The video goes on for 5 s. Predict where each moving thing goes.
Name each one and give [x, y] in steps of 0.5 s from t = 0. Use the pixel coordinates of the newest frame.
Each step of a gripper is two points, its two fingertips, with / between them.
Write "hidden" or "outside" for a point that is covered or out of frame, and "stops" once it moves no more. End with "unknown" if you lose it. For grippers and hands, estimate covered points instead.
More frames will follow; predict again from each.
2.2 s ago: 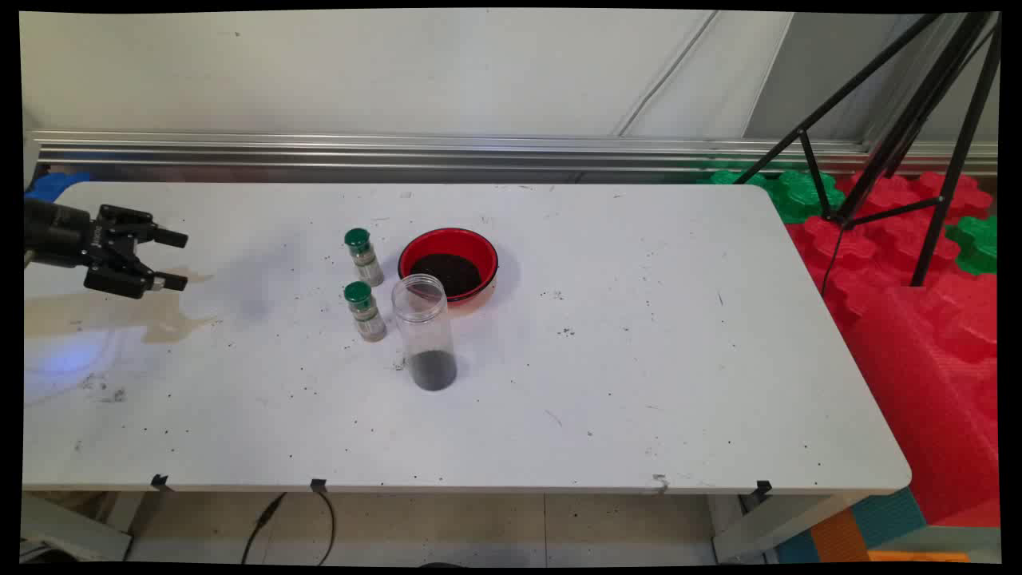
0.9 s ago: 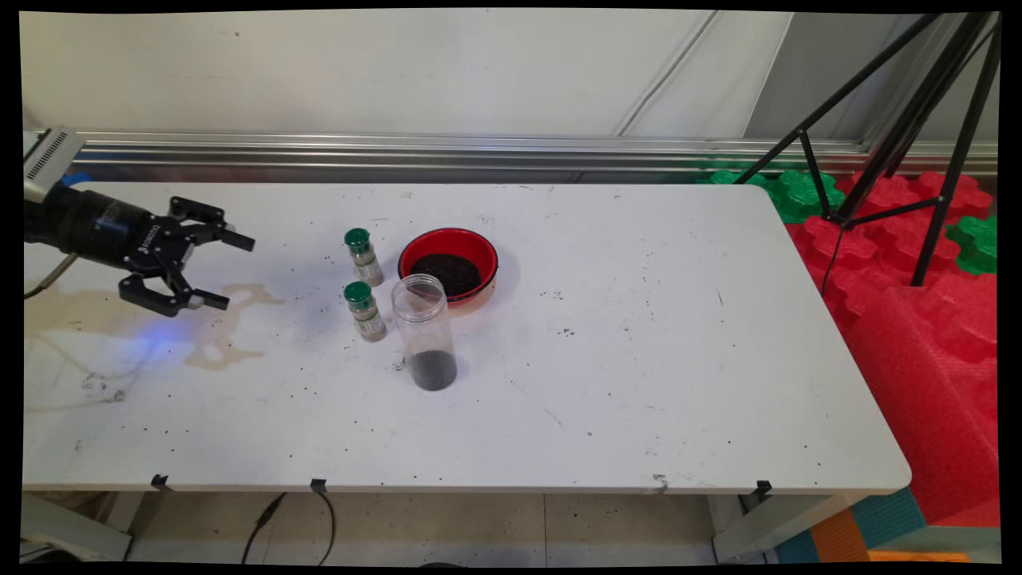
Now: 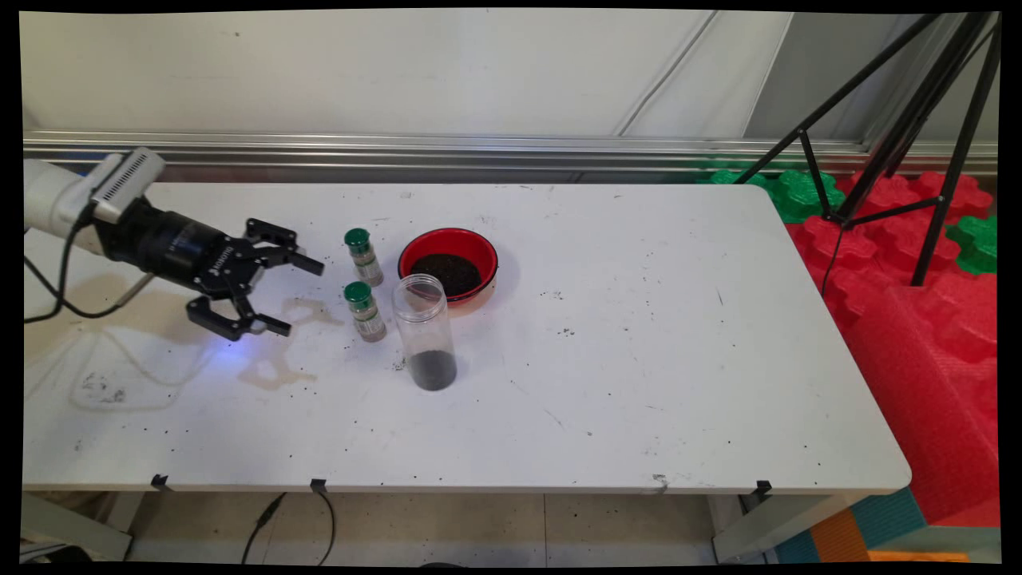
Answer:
clear plastic jar: [425, 332] [425, 332] [425, 332] [426, 332] [427, 332] [429, 332] [432, 332] [429, 324] [424, 313] [419, 280] [417, 237]
robot gripper: [321, 270]/[289, 331] [363, 280]/[331, 341] [394, 291]/[361, 351] [408, 291]/[376, 354] [422, 292]/[391, 356] [435, 293]/[406, 359] [438, 298]/[422, 350] [433, 289]/[421, 340] [427, 276]/[416, 329] [420, 242]/[412, 296] [417, 201]/[411, 250]

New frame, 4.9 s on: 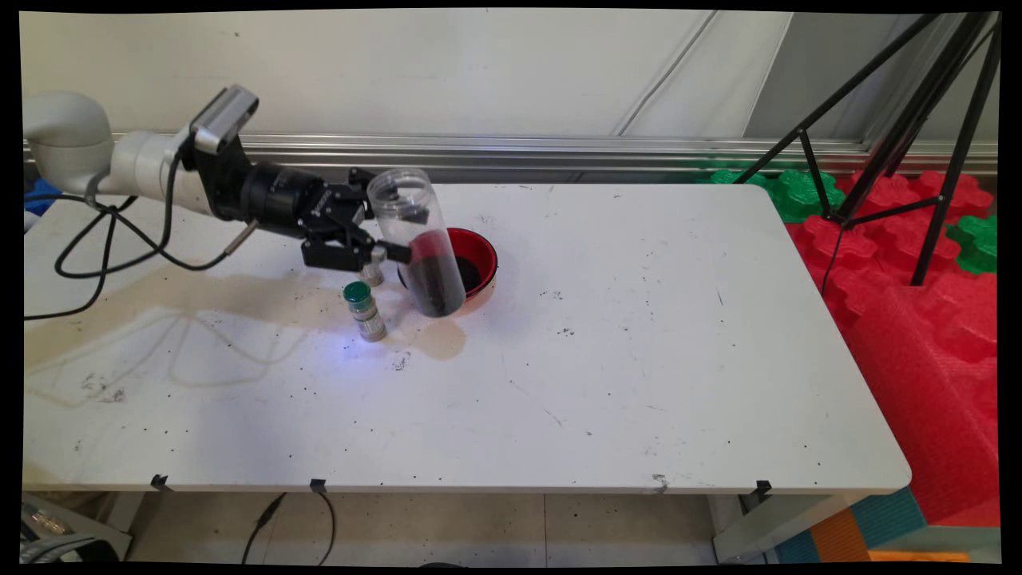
clear plastic jar: [417, 241] [418, 207] [418, 169] [418, 140] [420, 128] [425, 132] [429, 146] [431, 159] [432, 166] [433, 172] [434, 177]
robot gripper: [417, 204]/[410, 256] [419, 175]/[413, 217] [425, 144]/[415, 180] [423, 116]/[418, 152] [423, 104]/[422, 141] [427, 105]/[429, 147] [431, 124]/[431, 165] [435, 137]/[432, 178] [437, 151]/[435, 177] [438, 166]/[439, 168] [439, 180]/[442, 160]

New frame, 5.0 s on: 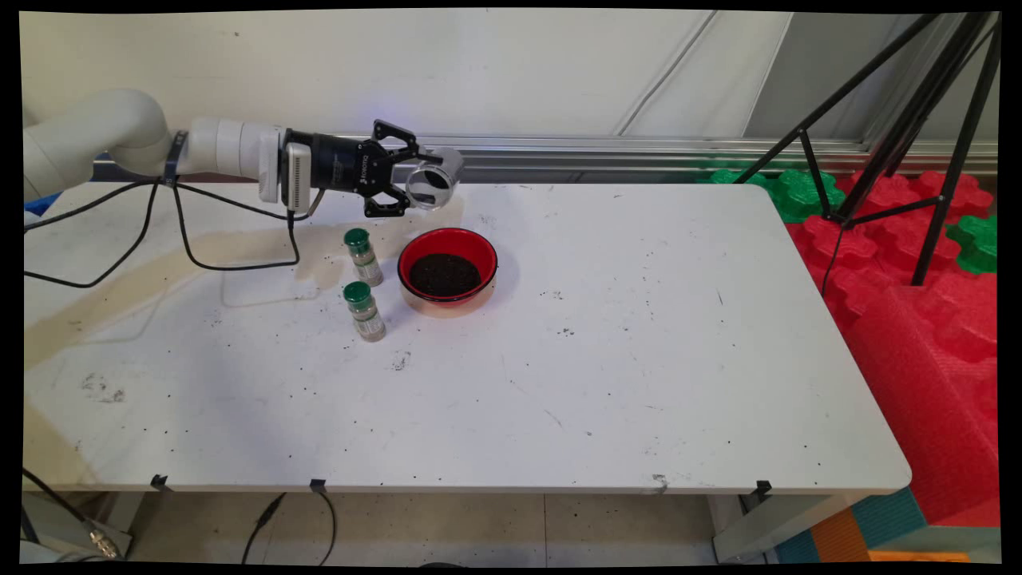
clear plastic jar: [434, 177] [437, 175] [441, 168] [443, 160] [444, 153] [446, 148] stops

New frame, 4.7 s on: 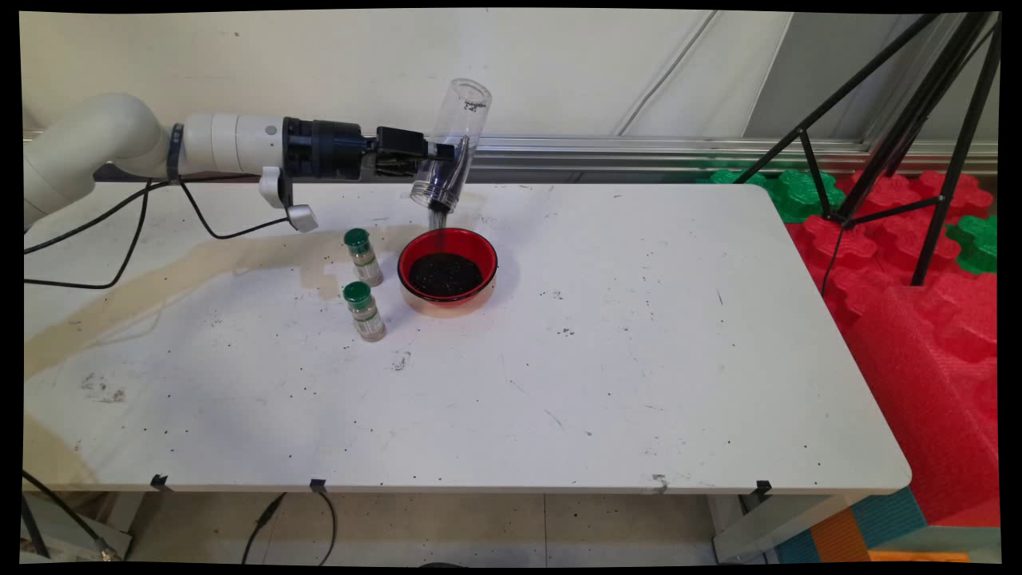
robot gripper: [447, 166]/[453, 152] [448, 165]/[455, 152] [450, 163]/[455, 152] [450, 162]/[455, 152] [451, 159]/[456, 154] [452, 157]/[457, 155] [452, 150]/[457, 153] [452, 144]/[457, 153] [451, 146]/[455, 153] [449, 148]/[454, 153] [445, 155]/[450, 153]

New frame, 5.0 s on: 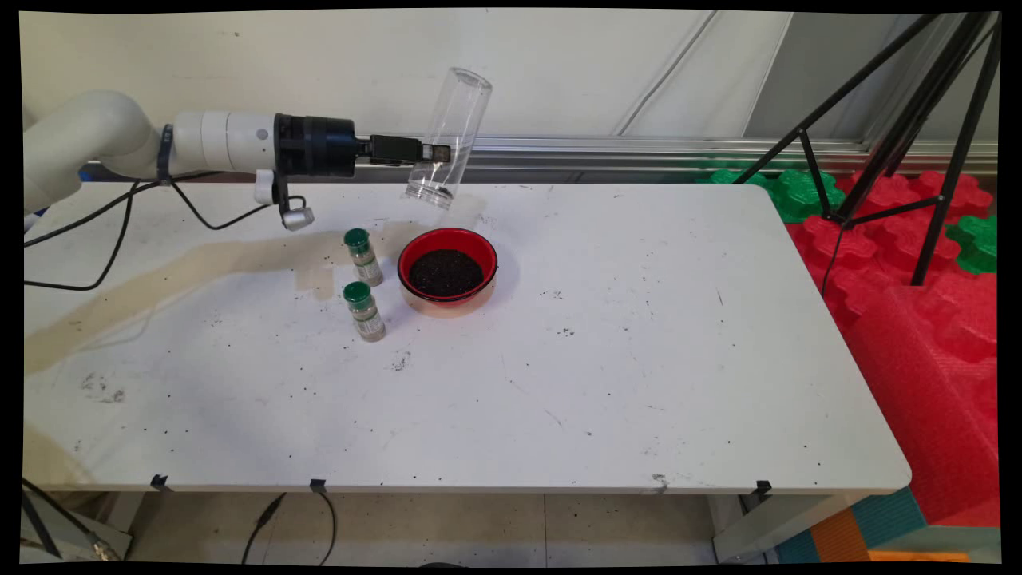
clear plastic jar: [449, 137] [442, 142] [435, 141] [428, 141] [421, 139] [417, 133] [418, 128] [421, 132] [419, 158] [413, 207] [407, 255]
robot gripper: [445, 155]/[450, 153] [439, 165]/[445, 149] [433, 169]/[441, 138] [428, 171]/[435, 128] [425, 167]/[430, 117] [425, 138]/[427, 129] [426, 101]/[426, 153] [426, 108]/[426, 153] [422, 135]/[421, 175] [416, 180]/[413, 222] [409, 225]/[405, 269]

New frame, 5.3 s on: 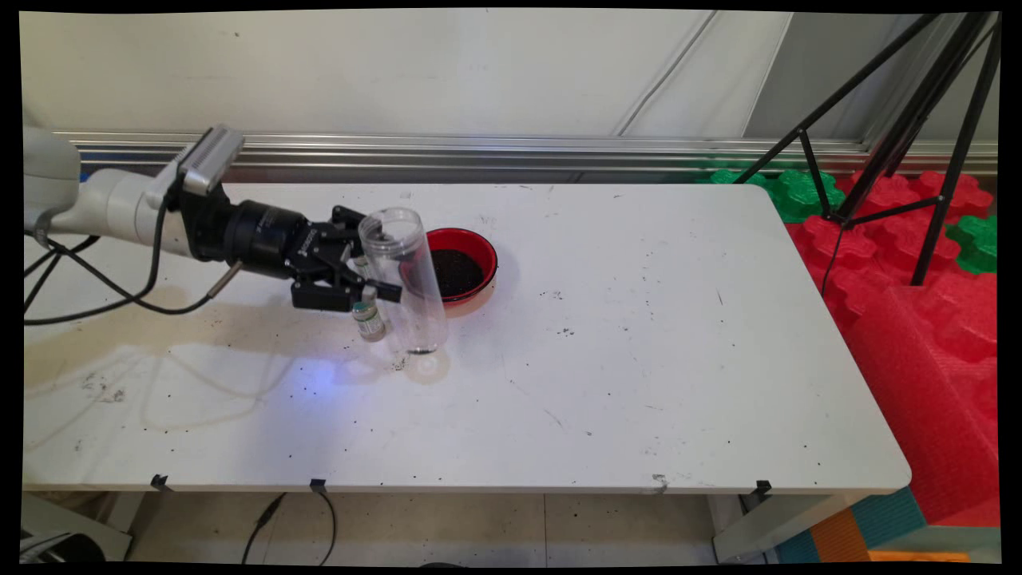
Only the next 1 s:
clear plastic jar: [404, 281] [404, 310] [403, 327]
robot gripper: [406, 249]/[401, 294] [407, 275]/[401, 324] [406, 292]/[398, 341]

